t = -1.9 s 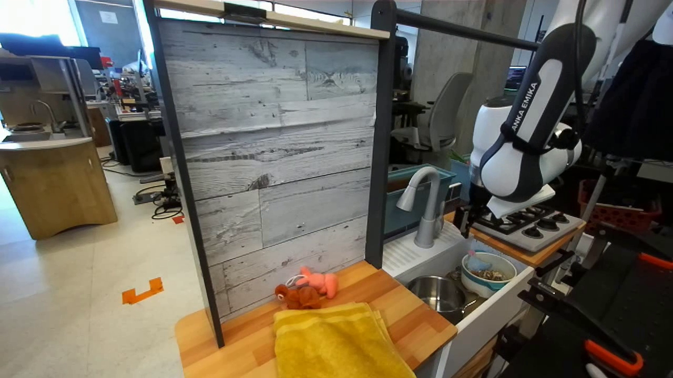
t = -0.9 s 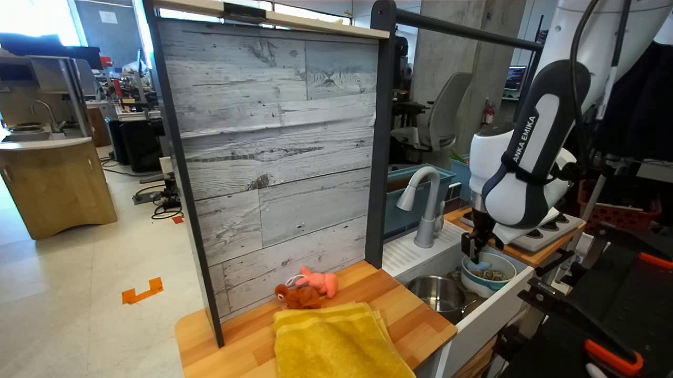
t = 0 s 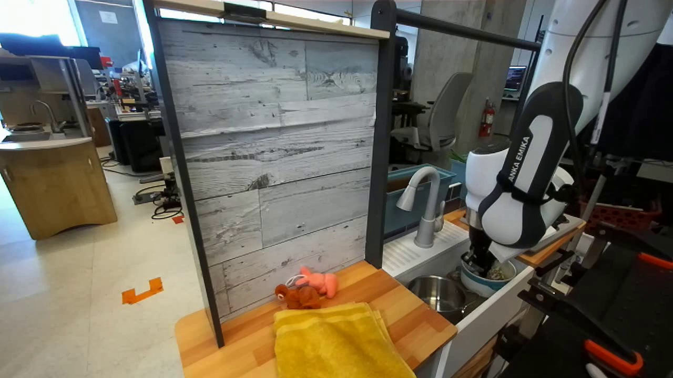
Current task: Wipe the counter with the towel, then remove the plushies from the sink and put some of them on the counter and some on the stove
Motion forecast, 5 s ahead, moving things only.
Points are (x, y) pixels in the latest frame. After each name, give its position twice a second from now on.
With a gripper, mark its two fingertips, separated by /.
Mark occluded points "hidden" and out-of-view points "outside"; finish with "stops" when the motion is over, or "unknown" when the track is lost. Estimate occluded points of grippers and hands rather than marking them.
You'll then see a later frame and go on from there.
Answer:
blue and brown plushie: (476, 267) (463, 245) (420, 259) (375, 276) (342, 288) stops
leopard-spotted plushie: (492, 275) (479, 251) (447, 263) (413, 279) (394, 293) (401, 298) stops
gripper: (487, 273)/(485, 275) (475, 246)/(473, 246) (406, 234)/(404, 234) (344, 227)/(336, 226) (404, 219)/(375, 221) (460, 188)/(424, 194) (500, 186)/(465, 188) (494, 227)/(470, 230) (487, 267)/(465, 273) (491, 267)/(464, 276) (483, 271)/(464, 277)

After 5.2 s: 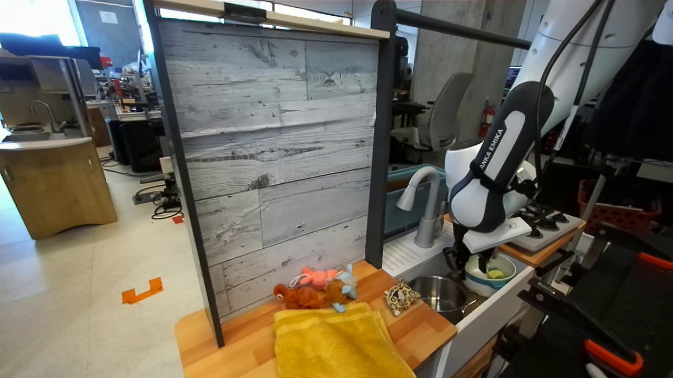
green and yellow plushie: (494, 275) (491, 274) (488, 272) (485, 273) (485, 279) hidden hidden hidden (478, 272) (478, 249) (482, 211)
gripper: (484, 271)/(465, 278) (494, 268)/(472, 279) (504, 257)/(479, 269) (498, 269)/(475, 280) (484, 269)/(475, 272) (481, 265)/(477, 266) (494, 265)/(475, 271) (496, 271)/(473, 280) (480, 273)/(472, 275) (472, 254)/(471, 254) (482, 182)/(482, 182)

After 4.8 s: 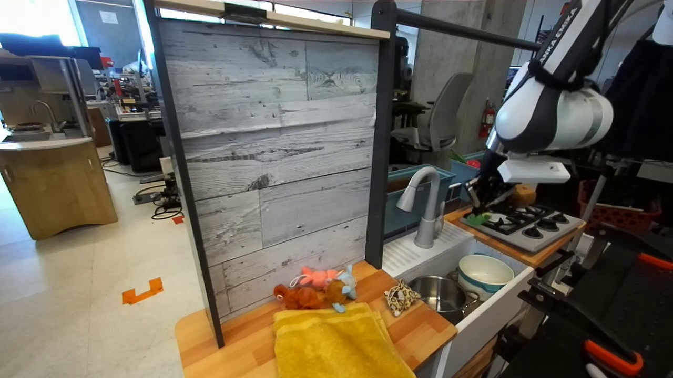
green and yellow plushie: (476, 218) (489, 200) (497, 189) (477, 218) (477, 225) (477, 226) (477, 226) (477, 226) (477, 226) hidden hidden
gripper: (478, 212)/(477, 212) (491, 170)/(490, 170) (499, 181)/(498, 181) (507, 195)/(487, 193) (537, 179)/(502, 182) (536, 185)/(503, 192) (513, 183)/(488, 193) (510, 176)/(489, 185) (487, 208)/(467, 221) (418, 259)/(396, 280) (396, 286)/(385, 297)

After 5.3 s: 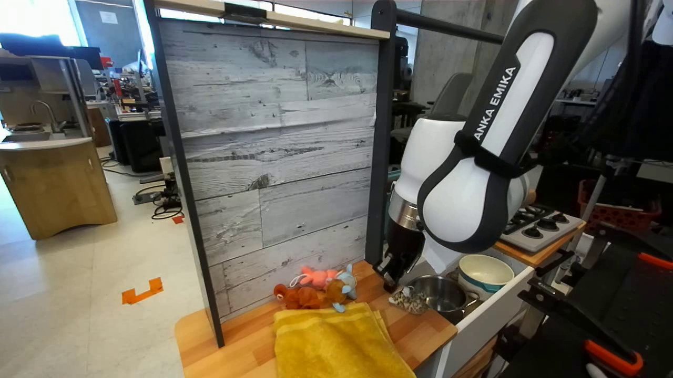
leopard-spotted plushie: (409, 300) (409, 300) (409, 300) (409, 300) (409, 303) (409, 305) (410, 307) (411, 307) (421, 295) (443, 266) (486, 196)
gripper: (391, 288)/(388, 290) (398, 280)/(387, 288) (427, 272)/(402, 291) (441, 283)/(424, 299) (423, 297)/(421, 301) (427, 294)/(423, 299) (424, 284)/(410, 304) (417, 284)/(400, 304) (415, 301)/(410, 309) (440, 271)/(437, 275) (490, 187)/(486, 188)

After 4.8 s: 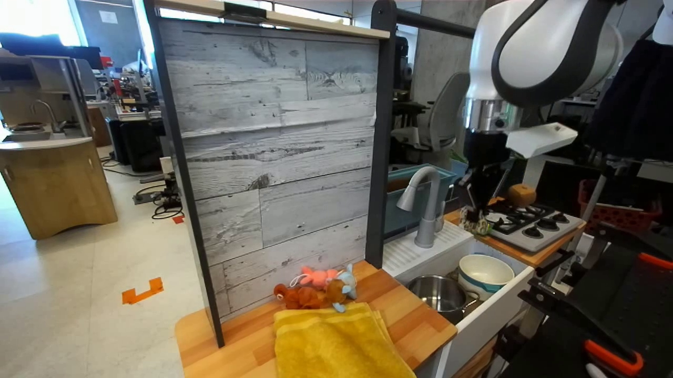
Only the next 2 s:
leopard-spotted plushie: (474, 222) (503, 163) (512, 161) (500, 187) (504, 202)
gripper: (477, 220)/(472, 222) (513, 161)/(508, 161) (520, 162)/(515, 161) (502, 190)/(491, 188) (516, 198)/(500, 196)

